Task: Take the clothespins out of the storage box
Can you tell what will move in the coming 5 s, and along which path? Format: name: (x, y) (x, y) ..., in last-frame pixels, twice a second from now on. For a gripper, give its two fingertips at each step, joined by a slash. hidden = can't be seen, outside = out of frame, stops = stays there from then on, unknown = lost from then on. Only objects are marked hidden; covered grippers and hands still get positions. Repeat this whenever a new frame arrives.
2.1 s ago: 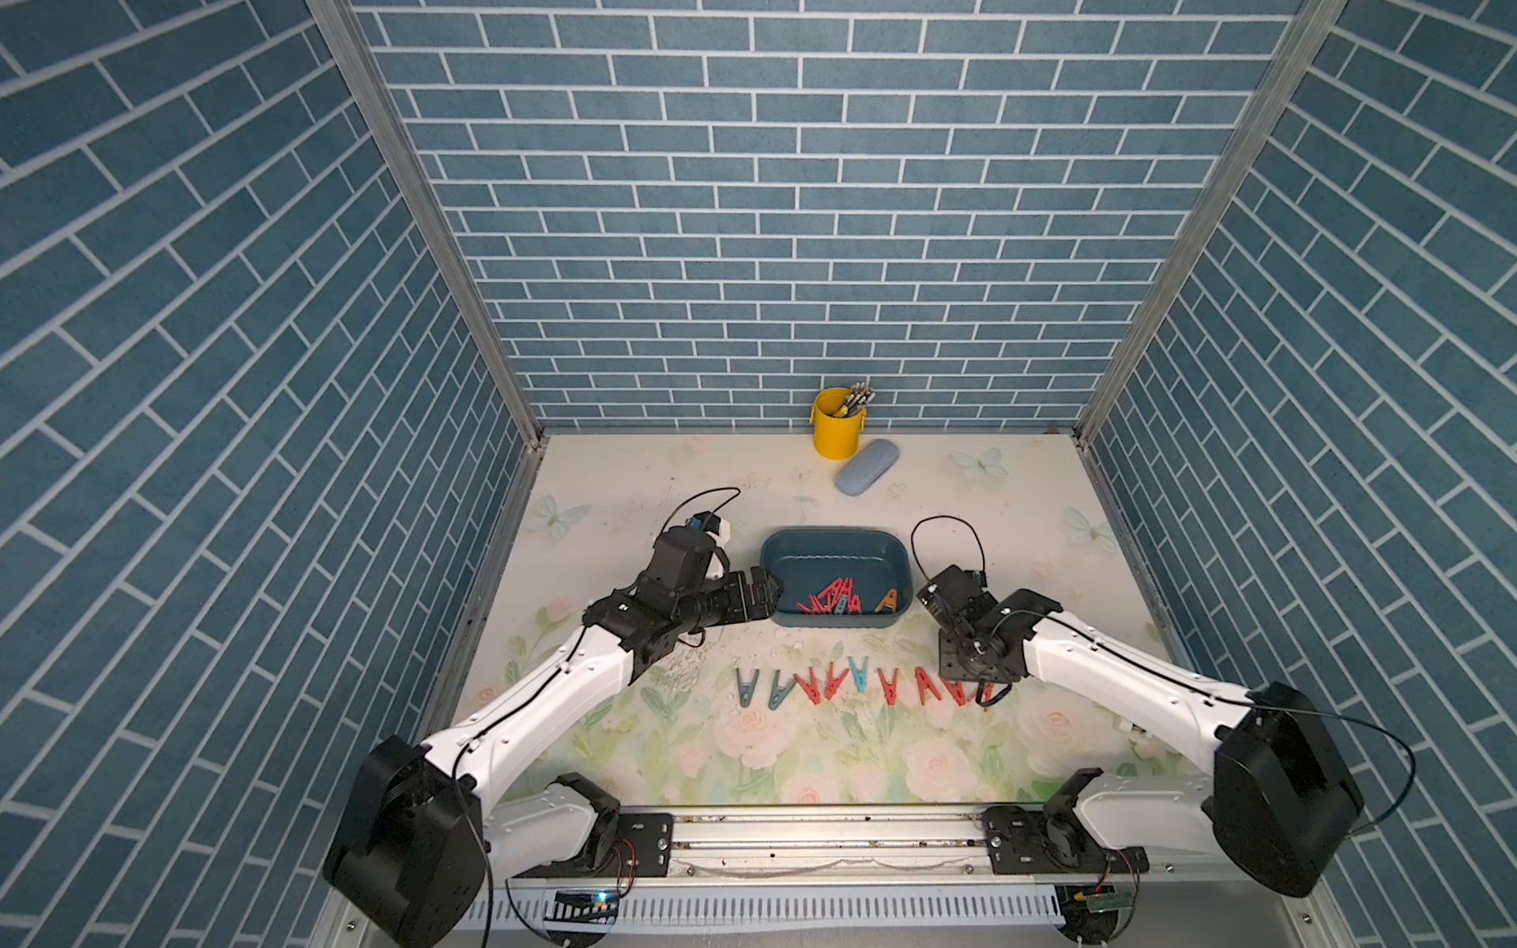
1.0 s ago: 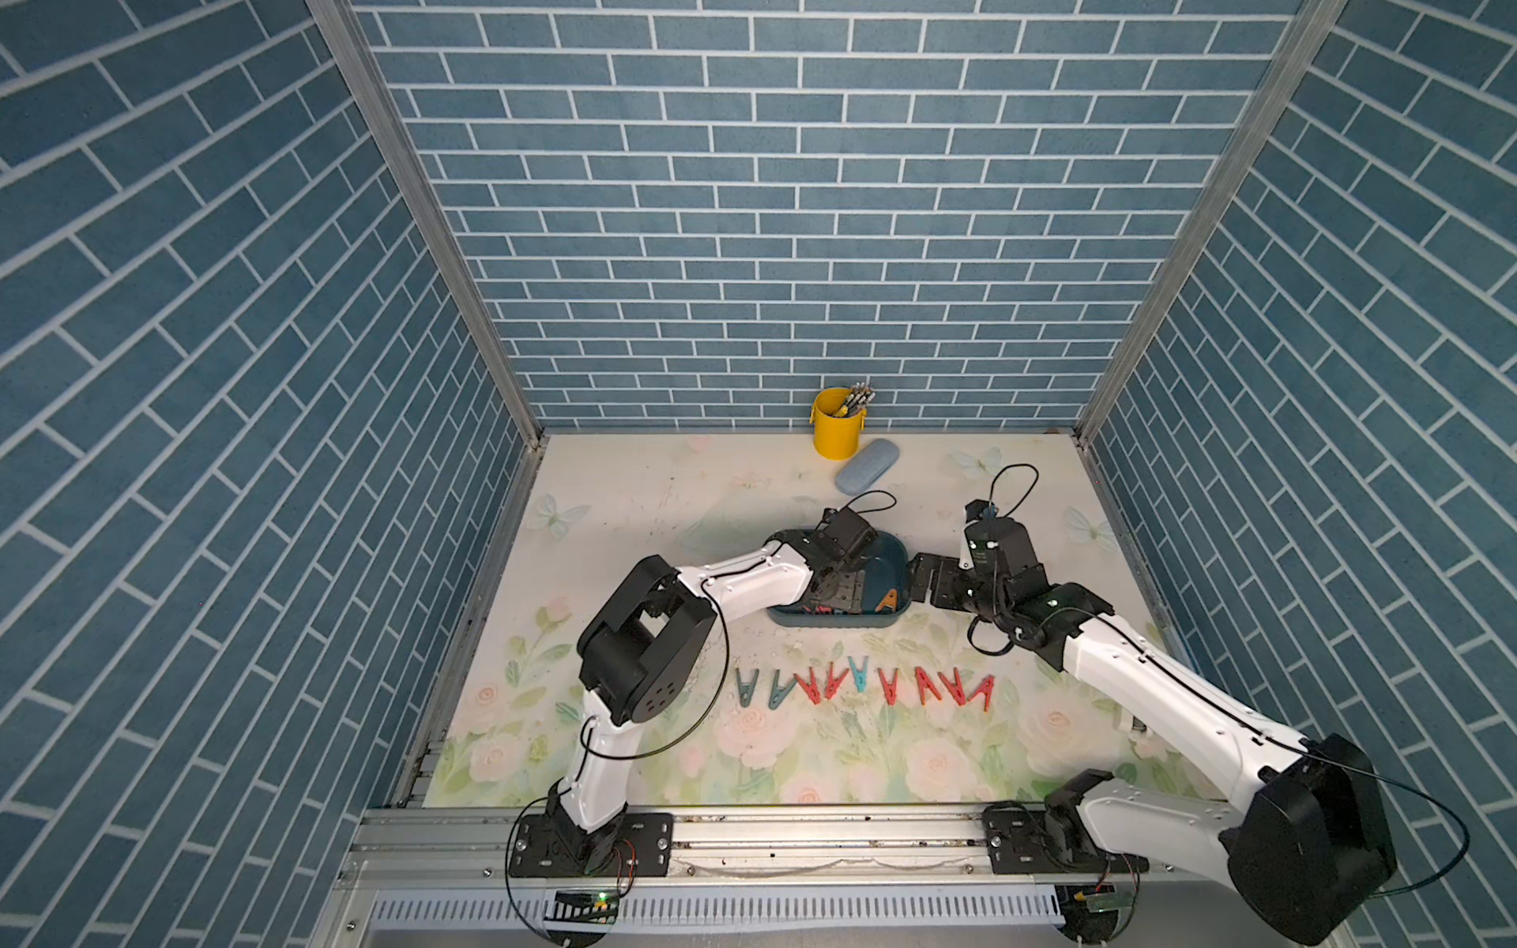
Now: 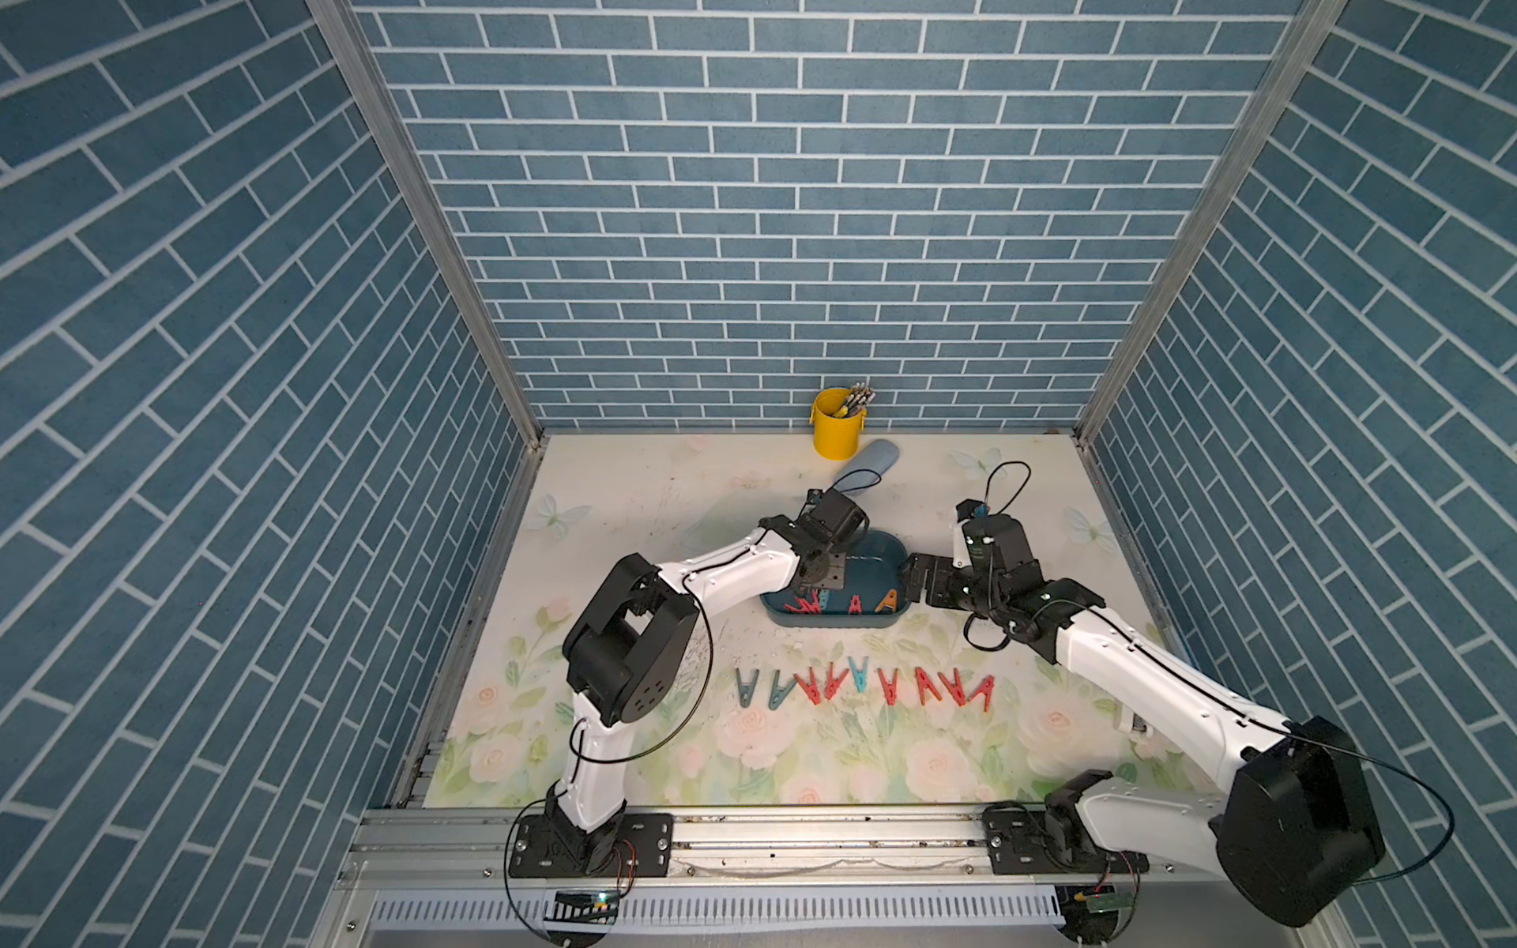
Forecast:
red clothespin: (818, 597) (818, 597) hidden hidden hidden hidden hidden hidden hidden (721, 680) (721, 680)
robot's left gripper: (801, 566)/(831, 570) (799, 575)/(815, 578) (795, 581)/(807, 583) (801, 580)/(804, 581) (787, 560)/(791, 561) (723, 623)/(727, 623) (696, 685)/(699, 685) (703, 697)/(719, 696) (692, 648)/(754, 640) (699, 609)/(761, 597) (698, 607)/(759, 594)
robot's right gripper: (899, 570)/(952, 577) (897, 569)/(950, 577) (896, 569)/(949, 577) (892, 569)/(944, 576) (866, 548)/(910, 552) (822, 560)/(864, 560) (800, 559)/(842, 558) (818, 566)/(857, 562) (831, 571)/(843, 569) stops

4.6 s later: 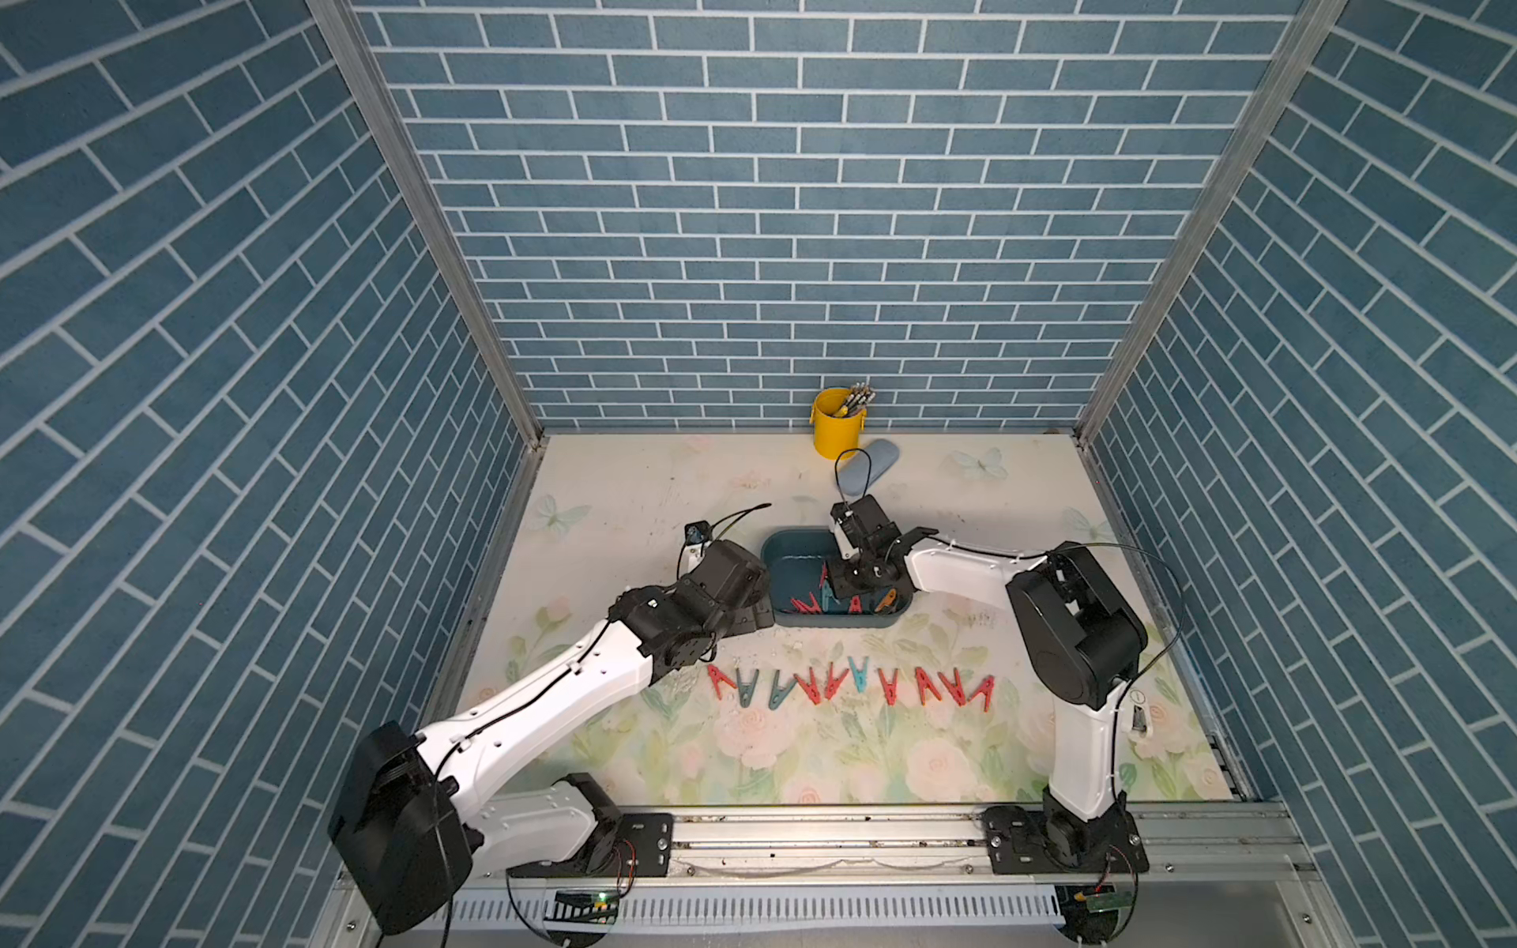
red clothespin: (827, 578) (832, 566) (838, 564) (844, 587) (842, 658) hidden hidden (844, 725) stops
robot's left gripper: (698, 607)/(761, 595) (699, 606)/(760, 593) (708, 599)/(769, 588) (701, 583)/(762, 575) (699, 577)/(758, 572) (705, 578)/(763, 574) (706, 578)/(764, 574) (713, 579)/(770, 574) (735, 578)/(786, 572) (787, 587)/(820, 587) (807, 600)/(836, 603)
robot's right gripper: (831, 581)/(842, 579) (838, 580)/(840, 580) (844, 557)/(845, 557) (857, 594)/(859, 594) (854, 674)/(856, 674) (853, 732)/(855, 732) (844, 737)/(855, 735) (834, 682)/(867, 679) (839, 598)/(895, 596) (874, 560)/(928, 565) (883, 554)/(934, 558)

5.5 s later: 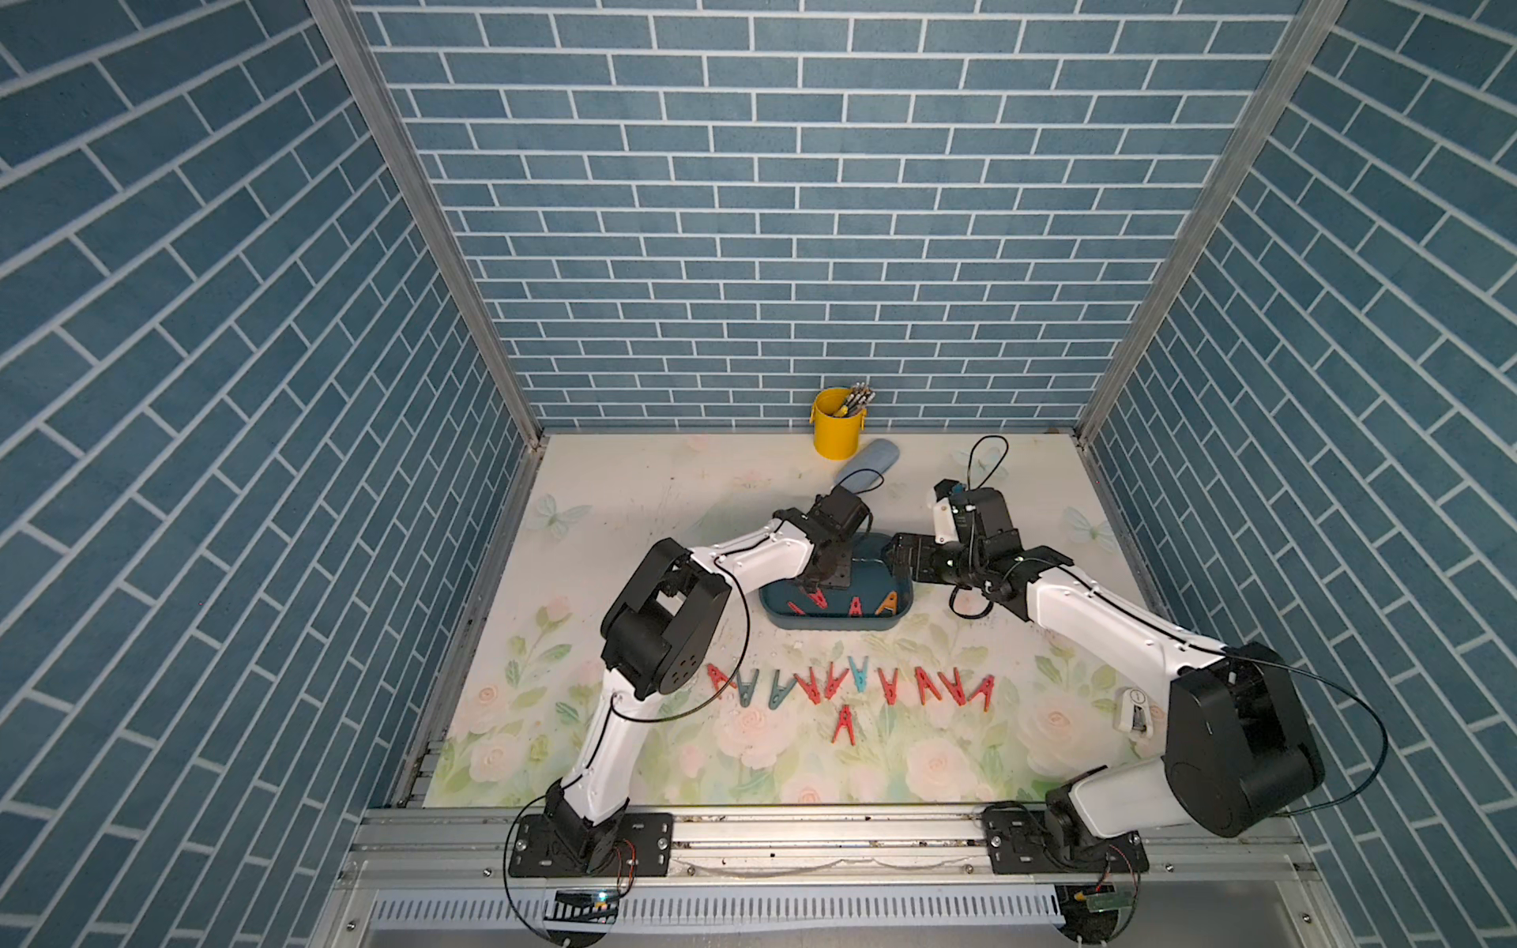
robot's left gripper: (810, 572)/(839, 575) (811, 571)/(839, 574) (816, 573)/(845, 577) (810, 569)/(845, 573) (828, 569)/(837, 570) (830, 580)/(833, 580) (828, 572)/(830, 572) (798, 580)/(800, 581) (781, 652)/(784, 652) (796, 733)/(799, 733) (803, 743)/(805, 744)
robot's right gripper: (883, 552)/(933, 558) (880, 556)/(929, 560) (879, 559)/(928, 563) (879, 561)/(927, 566) (879, 562)/(927, 566) (878, 563)/(926, 567) (878, 562)/(926, 567) (852, 575)/(900, 581) (844, 590)/(892, 595) (846, 605)/(893, 605) (851, 610)/(898, 610)

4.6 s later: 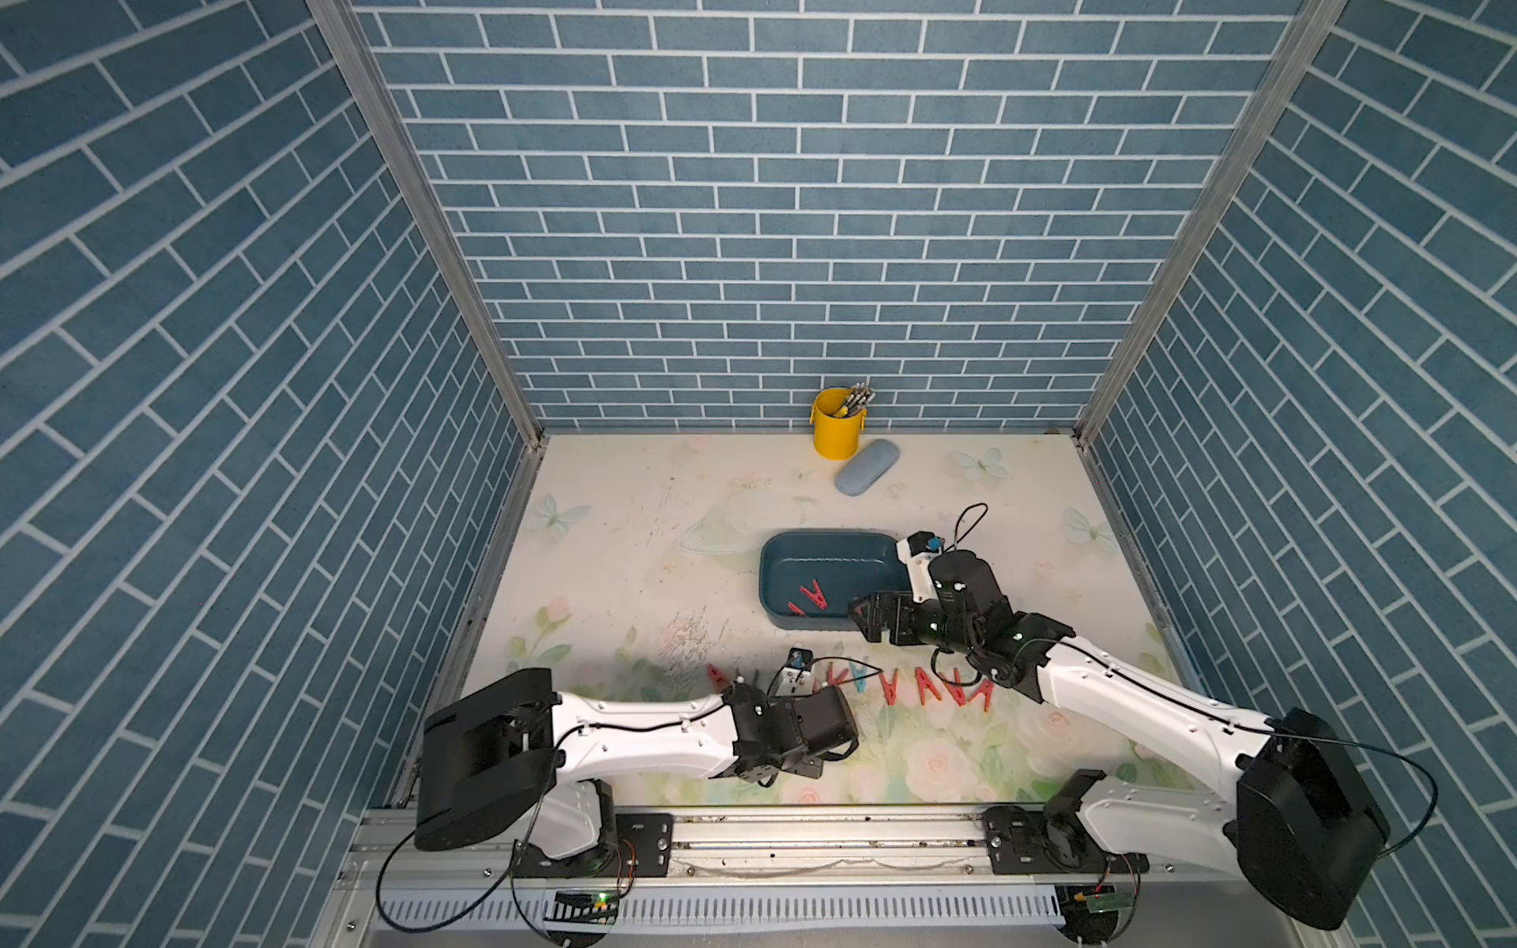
red clothespin: (813, 595) (813, 595) (813, 595) (813, 595) (814, 595) (823, 600) hidden hidden hidden (879, 725) (875, 727)
robot's left gripper: (800, 740)/(802, 741) (806, 741)/(810, 742) (784, 725)/(816, 731) (735, 626)/(797, 619) (706, 595)/(767, 585) (701, 592)/(761, 583) (704, 597)/(763, 587) (716, 591)/(773, 582) (729, 584)/(786, 580) stops
robot's right gripper: (848, 608)/(895, 608) (851, 611)/(898, 611) (843, 606)/(890, 605) (824, 578)/(853, 576) (809, 581)/(826, 578) (810, 586)/(816, 584) (819, 575)/(821, 574) (846, 571)/(849, 571) (872, 638)/(875, 639) (882, 703)/(884, 703) (881, 717)/(883, 717)

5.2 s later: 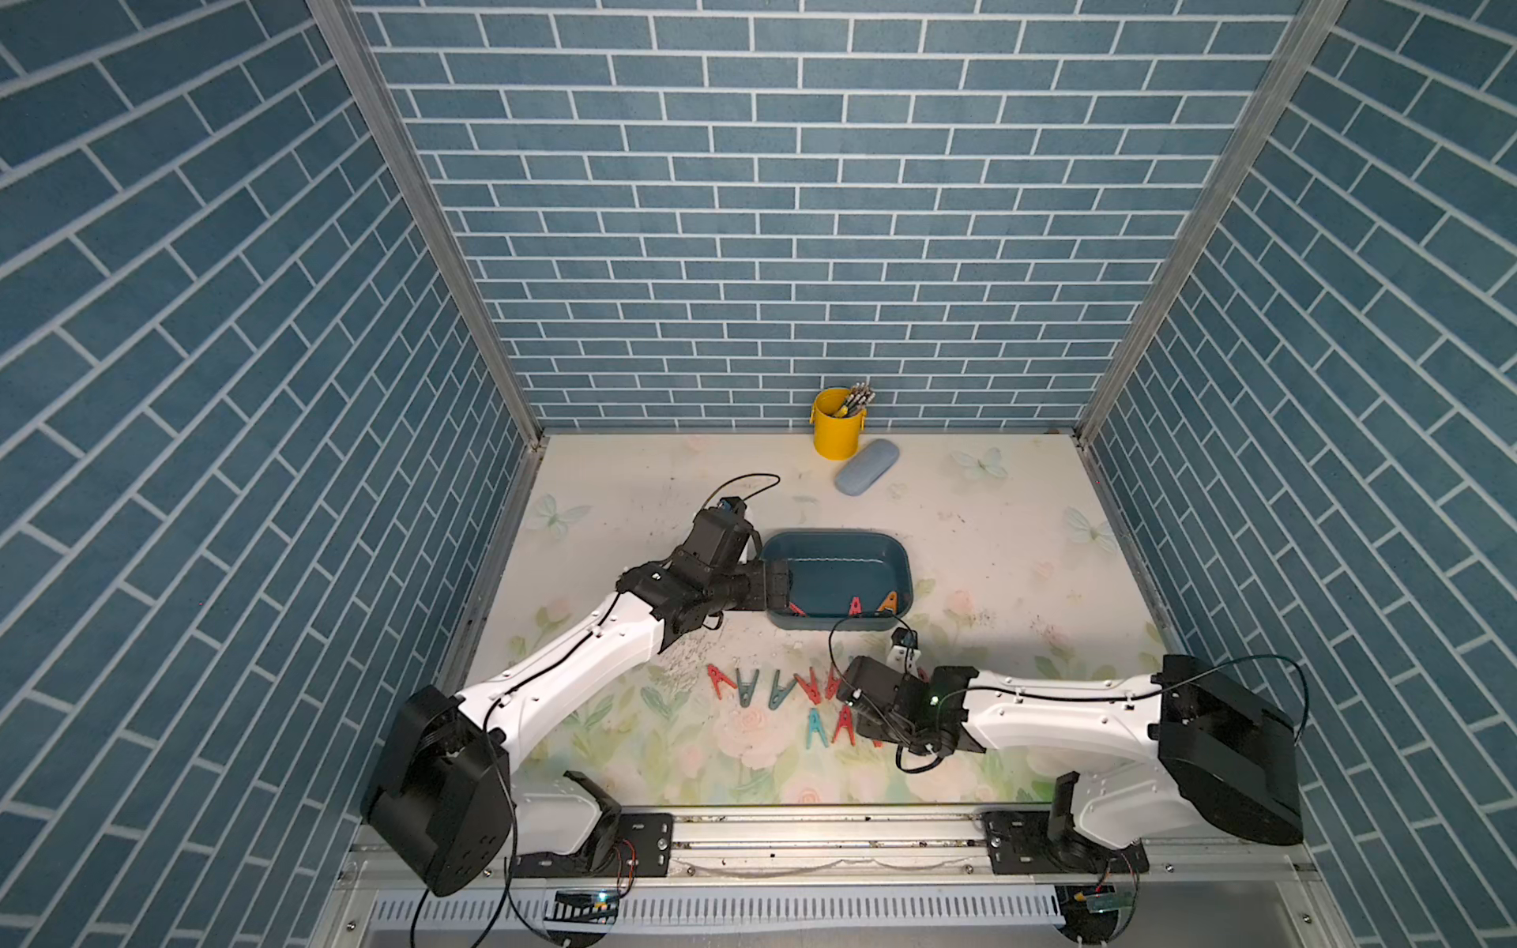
red clothespin: (856, 607) (856, 607) (856, 607) (856, 607) (856, 607) (853, 604) (847, 586) (840, 583) (840, 586) (832, 571) (829, 571)
red clothespin: (796, 611) (796, 611) (796, 611) (796, 611) (796, 612) (792, 614) hidden (793, 580) (798, 579) (789, 564) hidden
orange clothespin: (887, 602) (887, 602) hidden (887, 602) (886, 602) (884, 600) (880, 582) (874, 583) (875, 587) (865, 569) (862, 570)
robot's left gripper: (734, 578)/(791, 579) (737, 579)/(793, 580) (742, 583)/(798, 580) (740, 571)/(796, 564) (747, 558)/(803, 550) (738, 561)/(795, 553) (717, 560)/(775, 551) (707, 572)/(764, 562) (712, 577)/(768, 565) (711, 586)/(767, 572) (731, 577)/(783, 566)
robot's right gripper: (872, 713)/(882, 715) (855, 681)/(882, 687) (866, 608)/(924, 619) (880, 581)/(932, 585) (891, 567)/(906, 568) (891, 564)/(894, 564) (892, 561)/(896, 561) (891, 569)/(895, 570) (901, 575)/(905, 576) (883, 564)/(890, 565) (872, 554)/(893, 556)

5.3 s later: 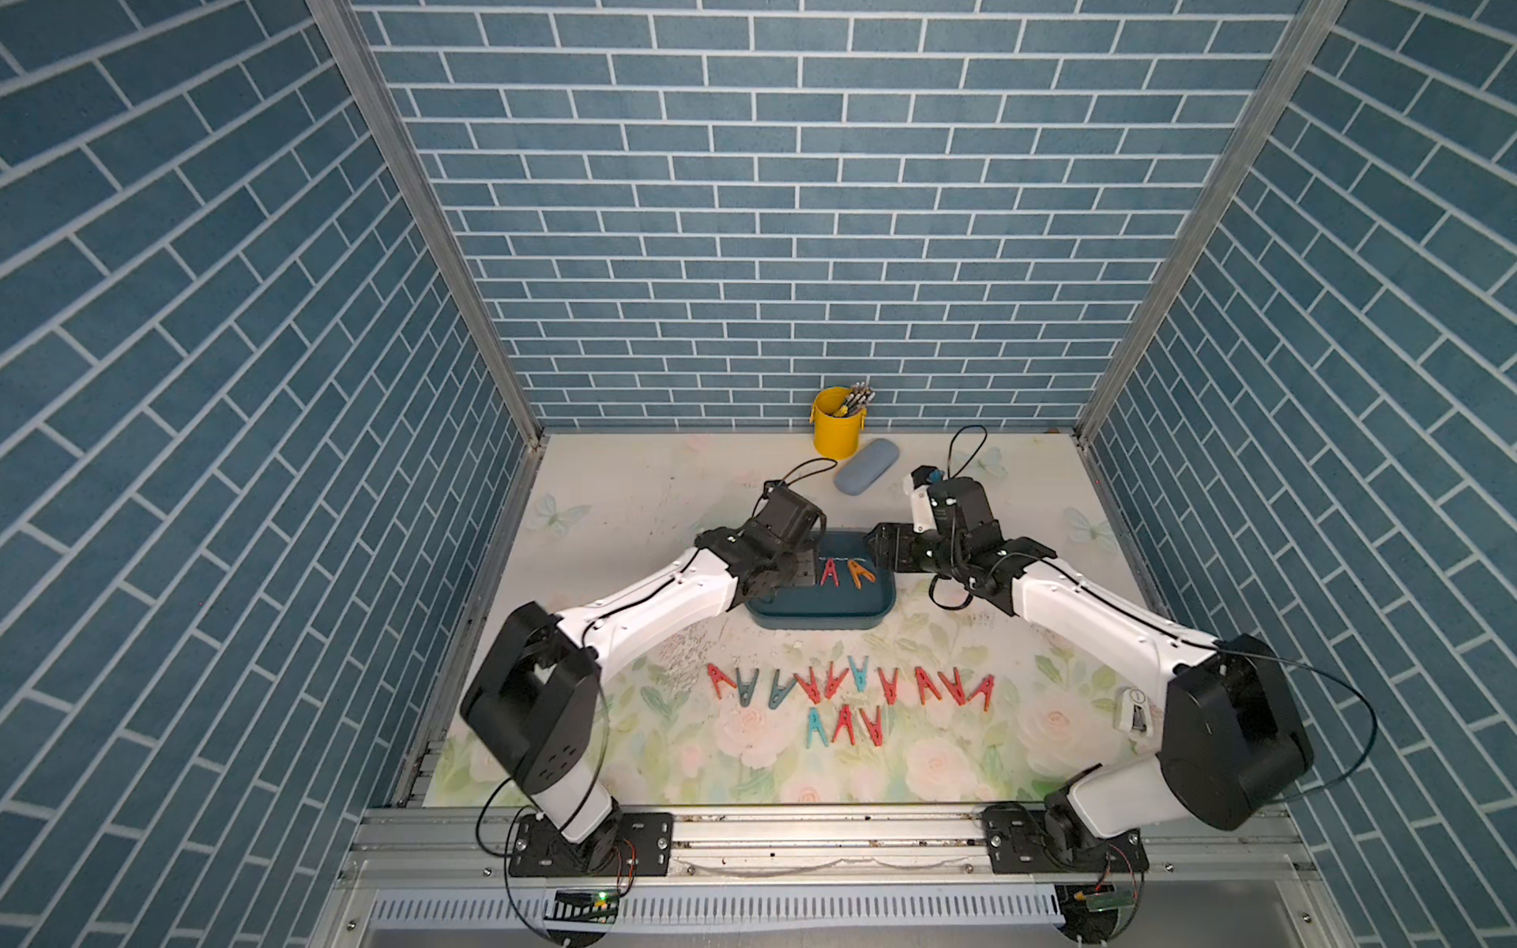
robot's left gripper: (778, 562)/(813, 561) (802, 577)/(831, 580) (805, 578)/(835, 584) (807, 579)/(834, 584) (807, 580)/(834, 585) (814, 579)/(835, 583) (820, 582)/(829, 584) (823, 580)/(825, 580) (800, 577)/(801, 577) (763, 654)/(765, 654) (762, 727)/(764, 727)
robot's right gripper: (865, 540)/(906, 542) (879, 543)/(928, 545) (883, 549)/(932, 552) (882, 554)/(931, 558) (882, 557)/(930, 561) (881, 557)/(929, 562) (881, 557)/(928, 562) (881, 557)/(928, 562) (866, 553)/(910, 557) (840, 560)/(883, 561) (827, 569)/(870, 569)

